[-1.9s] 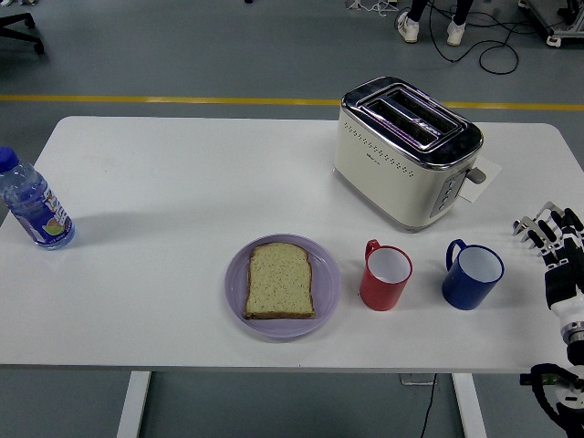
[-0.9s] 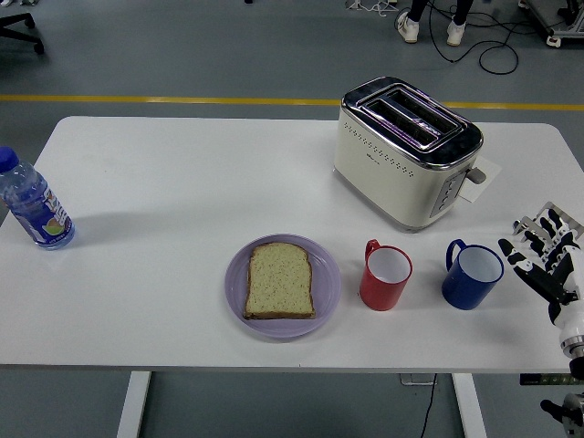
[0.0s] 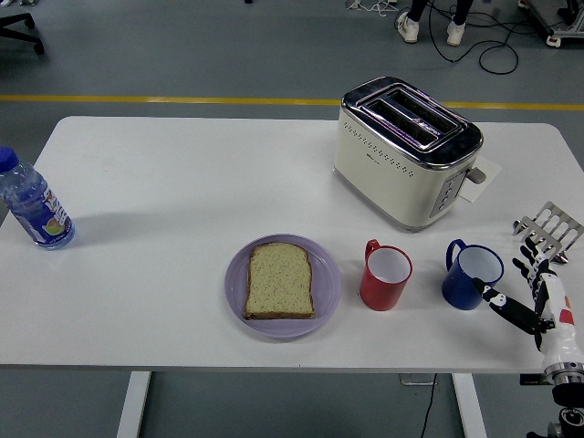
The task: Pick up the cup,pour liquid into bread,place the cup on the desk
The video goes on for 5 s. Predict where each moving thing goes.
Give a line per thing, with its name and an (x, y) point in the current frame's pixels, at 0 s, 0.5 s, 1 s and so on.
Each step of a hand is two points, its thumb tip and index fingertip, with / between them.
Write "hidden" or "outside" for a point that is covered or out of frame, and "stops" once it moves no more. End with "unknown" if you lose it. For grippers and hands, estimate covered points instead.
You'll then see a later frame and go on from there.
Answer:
blue mug: (473, 276) (473, 276) (473, 276) (473, 276) (472, 276) (472, 276) (472, 276) (474, 275) (481, 270) (488, 264) (493, 249)
five-fingered robot hand: (475, 281)/(528, 240) (464, 295)/(516, 244) (448, 287)/(500, 236) (445, 281)/(497, 235) (442, 278)/(495, 234) (441, 278)/(493, 237) (443, 275)/(486, 243) (446, 275)/(485, 245) (457, 267)/(498, 245) (464, 260)/(507, 240) (468, 246)/(512, 224)

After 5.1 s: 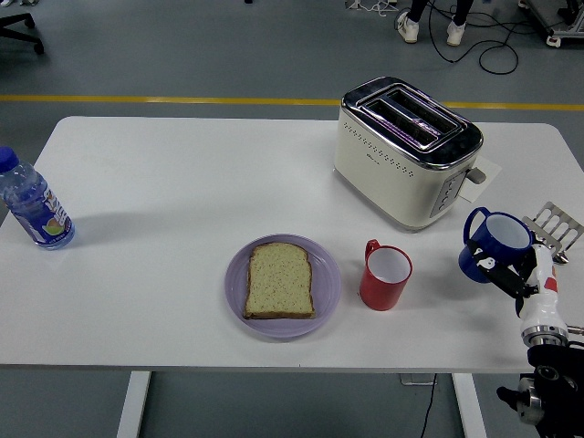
blue mug: (494, 245) (485, 223) (452, 204) (404, 194) (368, 195) (351, 195) (346, 194) (336, 193) (320, 191) (316, 190) (324, 183)
five-fingered robot hand: (469, 243)/(513, 220) (458, 225)/(504, 192) (422, 213)/(466, 170) (380, 217)/(415, 163) (350, 224)/(370, 162) (339, 224)/(342, 163) (341, 221)/(329, 166) (336, 218)/(313, 169) (325, 217)/(293, 173) (323, 217)/(287, 175) (321, 212)/(304, 157)

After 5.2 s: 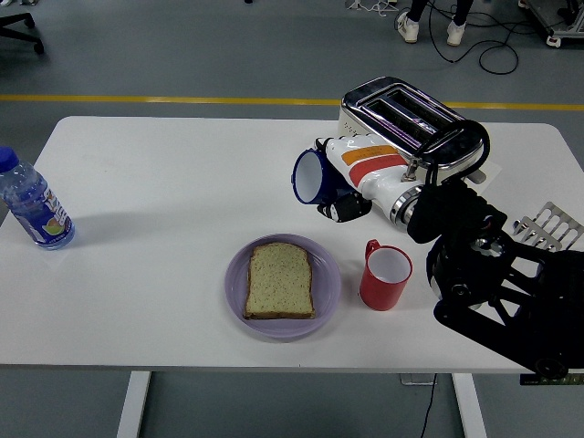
blue mug: (328, 178) (374, 140) (444, 121) (476, 163) (494, 203) (498, 232) (498, 258) (495, 271) (491, 274) stops
five-fingered robot hand: (319, 208)/(316, 146) (347, 159)/(385, 103) (410, 127)/(467, 84) (445, 168)/(500, 131) (466, 205)/(518, 176) (472, 232)/(519, 207) (472, 257)/(516, 233) (469, 269)/(513, 244) (466, 272)/(508, 245) (464, 272)/(506, 243) (462, 272)/(510, 239)

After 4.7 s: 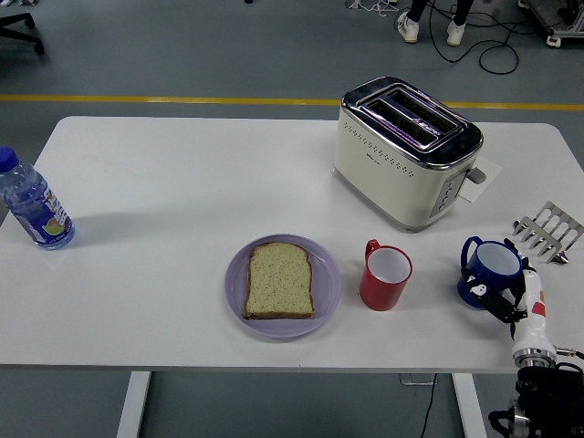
five-fingered robot hand: (464, 272)/(506, 241) (460, 272)/(512, 238) (459, 274)/(510, 237) (460, 277)/(511, 237) (463, 276)/(513, 233) (467, 250)/(523, 200) (510, 194)/(550, 159) (573, 200)/(572, 159) (582, 217)/(573, 185) (582, 231)/(577, 194) (582, 234)/(578, 197)

